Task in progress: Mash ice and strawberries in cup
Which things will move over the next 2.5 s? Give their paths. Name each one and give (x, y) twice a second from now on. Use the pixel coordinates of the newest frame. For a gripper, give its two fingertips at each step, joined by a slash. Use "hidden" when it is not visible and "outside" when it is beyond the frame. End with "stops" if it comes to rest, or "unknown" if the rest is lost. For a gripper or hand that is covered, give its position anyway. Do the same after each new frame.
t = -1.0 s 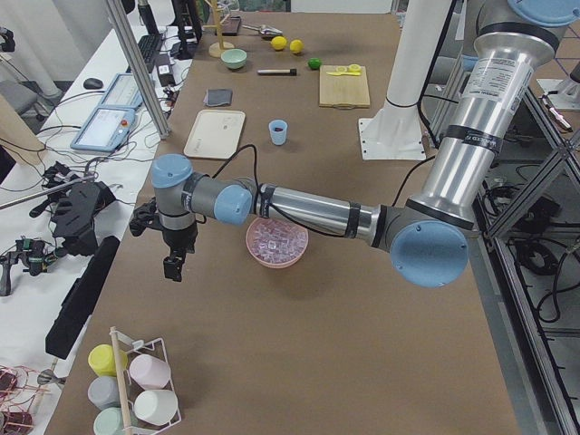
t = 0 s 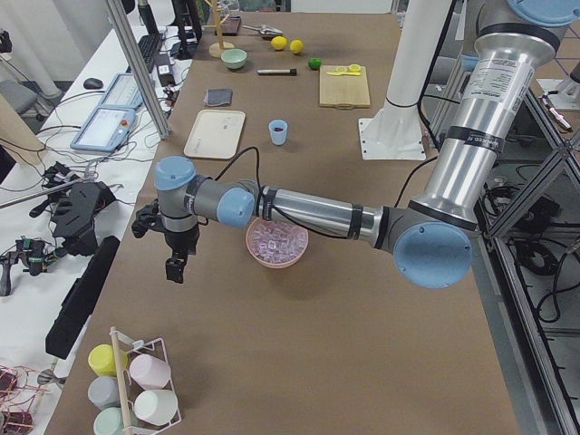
robot's left gripper: (179, 282)/(192, 256) (181, 275)/(193, 249) (190, 260)/(201, 234) (193, 259)/(204, 233) (191, 255)/(202, 229) (187, 252)/(200, 227)

